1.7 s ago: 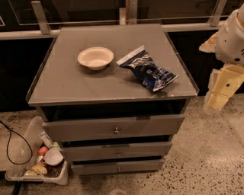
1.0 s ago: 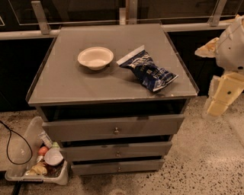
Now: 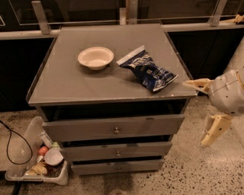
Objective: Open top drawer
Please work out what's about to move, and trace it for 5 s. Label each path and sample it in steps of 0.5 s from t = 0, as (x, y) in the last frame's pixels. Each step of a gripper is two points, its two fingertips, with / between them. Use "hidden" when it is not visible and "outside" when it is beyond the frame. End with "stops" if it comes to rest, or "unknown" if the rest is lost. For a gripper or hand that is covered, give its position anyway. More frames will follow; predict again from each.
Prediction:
robot gripper with cream fingers: (183, 83)/(202, 146) (181, 84)/(200, 145) (173, 93)/(189, 149) (165, 104)/(177, 155) (163, 112)/(168, 163) (163, 109)/(161, 158) (162, 108)/(159, 156) (159, 106)/(157, 154) (154, 104)/(154, 149) (152, 105)/(153, 149) (149, 105)/(152, 148)

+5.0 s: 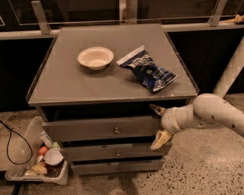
gray top drawer: (114, 123) (114, 123) (114, 123) (113, 125) (113, 126) (113, 127) (113, 128) (113, 128) (113, 128) (113, 130) (113, 131)
robot gripper with cream fingers: (149, 105)/(152, 148) (148, 107)/(150, 145) (147, 109)/(146, 135) (147, 115)/(146, 133) (147, 117)/(146, 132) (147, 119)/(147, 134) (147, 120)/(147, 134) (147, 120)/(147, 135) (147, 121)/(147, 136) (147, 122)/(147, 138) (148, 125)/(148, 140)

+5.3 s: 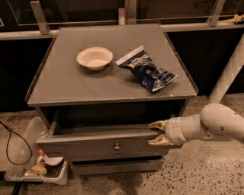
gray top drawer: (112, 132) (112, 132) (112, 132) (112, 132) (112, 133) (112, 136) (112, 141) (112, 141) stops
robot gripper with cream fingers: (148, 126)/(148, 142) (148, 126)/(148, 142) (149, 126)/(148, 142) (149, 125)/(149, 145) (155, 127)/(156, 158) (160, 134)/(161, 165) (160, 143)/(161, 159) (160, 144)/(161, 160) (160, 144)/(161, 160) (158, 145)/(161, 168) (157, 139)/(168, 186)

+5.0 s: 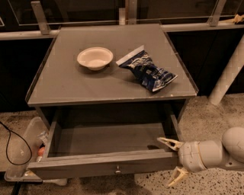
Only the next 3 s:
robot gripper with cream fingers: (157, 139)/(168, 186) (157, 147)/(162, 174) (159, 152)/(160, 171) (159, 154)/(161, 173) stops

